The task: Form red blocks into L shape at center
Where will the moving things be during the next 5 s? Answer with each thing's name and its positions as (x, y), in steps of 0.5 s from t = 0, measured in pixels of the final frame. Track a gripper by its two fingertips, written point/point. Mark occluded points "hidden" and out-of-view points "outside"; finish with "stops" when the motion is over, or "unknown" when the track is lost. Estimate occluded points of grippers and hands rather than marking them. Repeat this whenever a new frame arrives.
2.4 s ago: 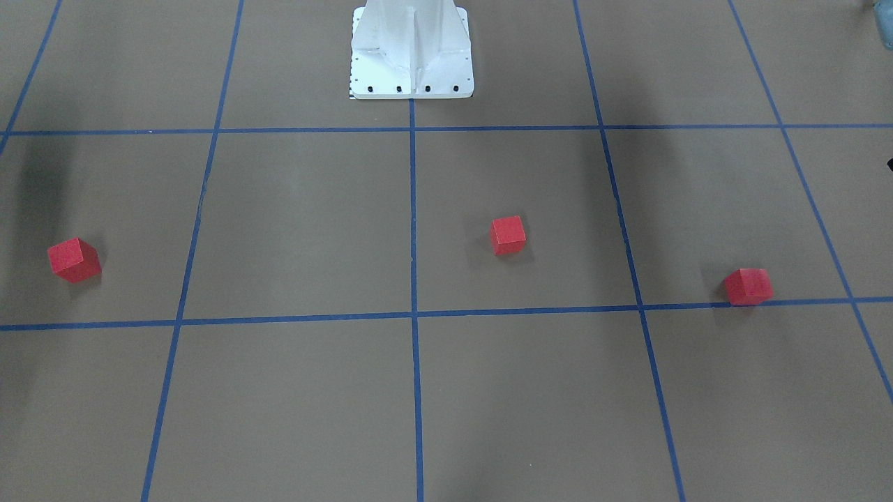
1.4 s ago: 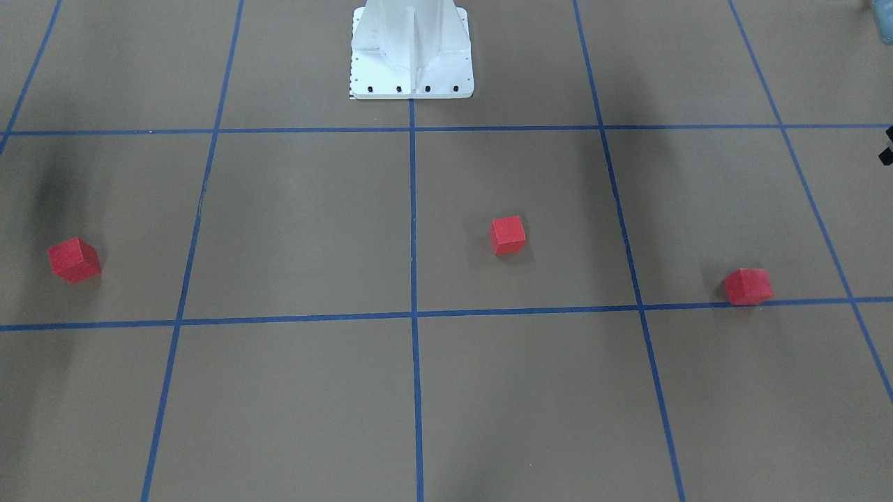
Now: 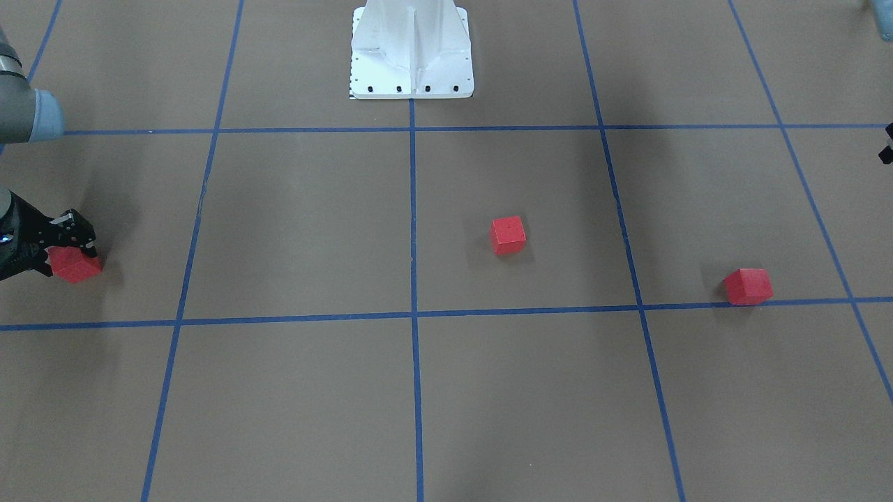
red block: (74, 259) (165, 254) (257, 248) (338, 222) (417, 193) stops
robot's left gripper: outside/(886, 160) outside/(886, 160) outside/(886, 161) outside/(885, 161) outside/(885, 161) outside/(885, 161) outside/(886, 161) outside/(884, 162) outside/(854, 175) (822, 213)/(772, 209) (654, 224)/(607, 222)
robot's right gripper: (95, 255)/(52, 273) (111, 258)/(83, 269) (257, 250)/(230, 256) (401, 212)/(374, 215) (439, 192)/(413, 194) (434, 189)/(408, 188) (430, 192)/(405, 191) (430, 192)/(399, 192) (403, 187)/(354, 187) (323, 214)/(270, 216) (234, 242)/(177, 246)

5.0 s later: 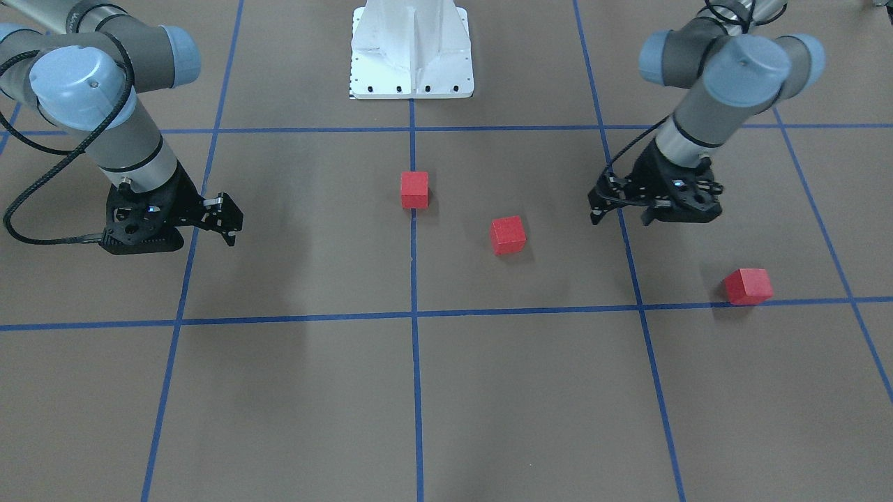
red block: (508, 234) (508, 234) (508, 234) (505, 235) (494, 238) (476, 237) (449, 231) (422, 224) (415, 221) stops
robot's left gripper: (649, 223)/(602, 222) (548, 206)/(501, 205) (524, 218)/(478, 219) (528, 225)/(483, 227) (519, 235)/(492, 236) (482, 240)/(454, 241) (440, 236)/(412, 237) (428, 223)/(400, 222) stops
robot's right gripper: (233, 242)/(175, 246) (210, 246)/(153, 250) (208, 247)/(151, 250) (208, 247)/(151, 250) (207, 247)/(150, 251) (205, 248)/(148, 251) stops

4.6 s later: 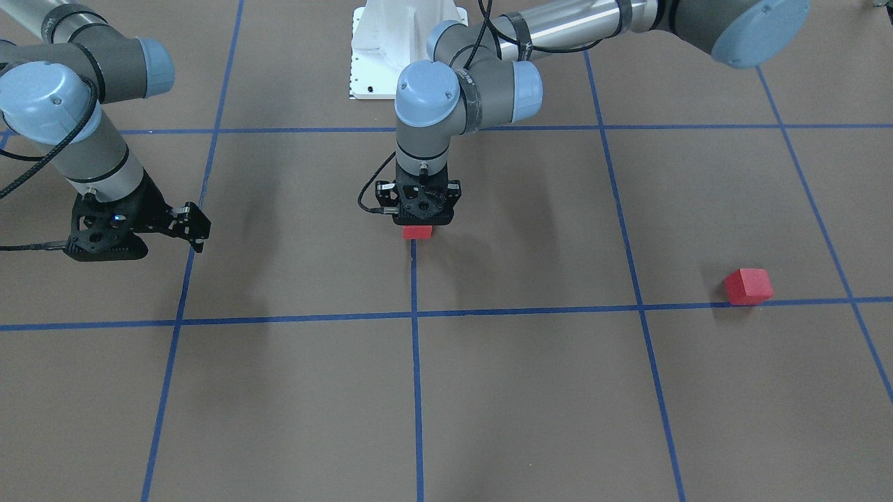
robot's left gripper: (431, 220)/(404, 220) (429, 216)/(402, 216) (428, 214)/(401, 214) (428, 213)/(401, 213) (431, 212)/(404, 212) (432, 212)/(405, 212) (439, 197)/(391, 198) (528, 168)/(477, 164) (679, 224)/(624, 217) (739, 274)/(686, 265) (778, 289)/(725, 281)

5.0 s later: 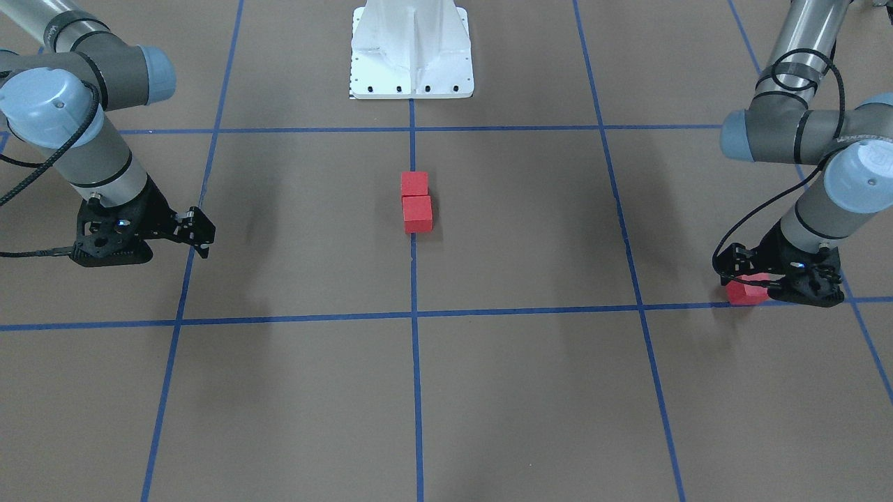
red block: (748, 286) (747, 286) (743, 284) (702, 274) (634, 259) (568, 244) (526, 229) (484, 215) (461, 212) (453, 212) (449, 210)
robot's left gripper: (778, 289)/(725, 281) (783, 289)/(732, 285) (771, 289)/(738, 286) (732, 281)/(703, 278) (666, 271)/(639, 279) (573, 231)/(556, 249) (503, 204)/(495, 227) (478, 195)/(478, 220) (458, 198)/(462, 222) (452, 198)/(456, 222) (449, 194)/(452, 218)

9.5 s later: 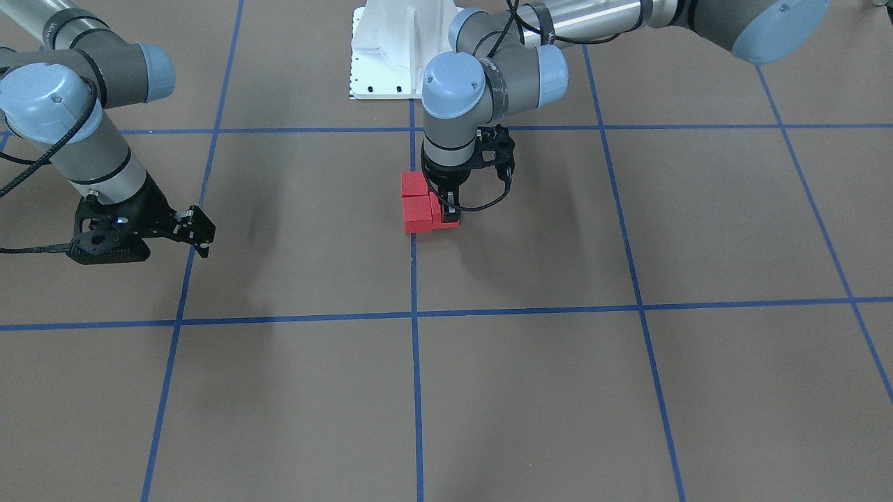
robot's left gripper: (445, 196)/(448, 220) (443, 186)/(447, 226) (450, 171)/(450, 211) (526, 137)/(510, 172) (629, 146)/(598, 170) (773, 149)/(727, 162) outside/(854, 148) outside stops
robot's right gripper: (205, 255)/(148, 258) (205, 255)/(148, 258) (201, 256)/(144, 259) (150, 263)/(91, 265) (20, 255)/outside outside outside outside outside stops

